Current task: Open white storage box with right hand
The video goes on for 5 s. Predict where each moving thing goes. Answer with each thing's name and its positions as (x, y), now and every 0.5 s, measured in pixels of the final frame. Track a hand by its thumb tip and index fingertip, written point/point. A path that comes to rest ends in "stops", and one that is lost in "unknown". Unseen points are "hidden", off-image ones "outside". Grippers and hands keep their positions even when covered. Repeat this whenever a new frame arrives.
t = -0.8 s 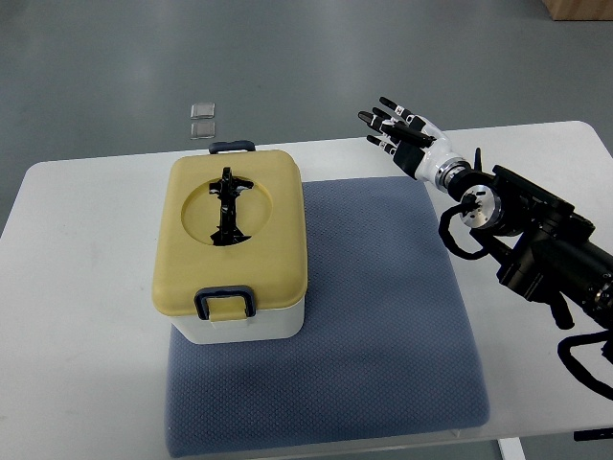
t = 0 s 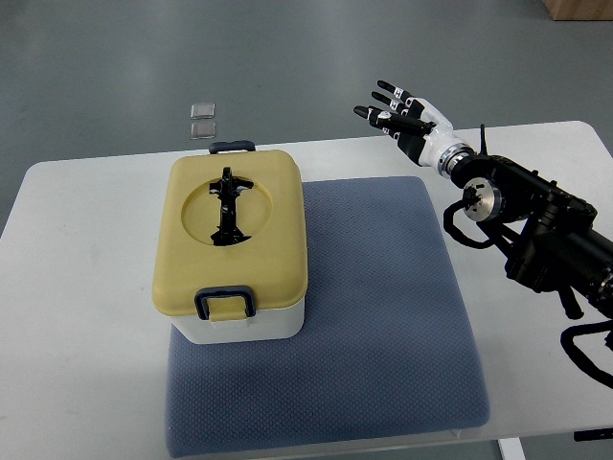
yellow box lid with black handle: (231, 231) (231, 231) (231, 231) (231, 231) (231, 231) (231, 231) (230, 230) (230, 229) (229, 227) (249, 194) (327, 149)
white and black robot hand: (370, 118)/(378, 83) (337, 112)/(331, 50) (307, 105)/(282, 24) (281, 140)/(219, 76) (272, 176)/(187, 141) (262, 198)/(170, 180) (251, 204)/(172, 194) (246, 196)/(191, 195) (240, 189)/(210, 196) (263, 150)/(234, 152) (349, 101)/(318, 94)

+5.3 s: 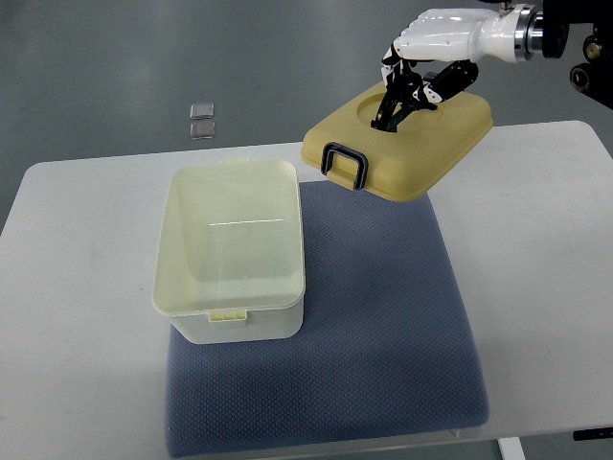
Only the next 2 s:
yellow box lid with black handle: (397, 139) (398, 196) (387, 229) (385, 236) (385, 236)
white and black robot hand: (421, 98)/(393, 88) (420, 160)/(388, 148) (411, 191)/(362, 168) (400, 184)/(341, 130) (380, 168)/(336, 96)

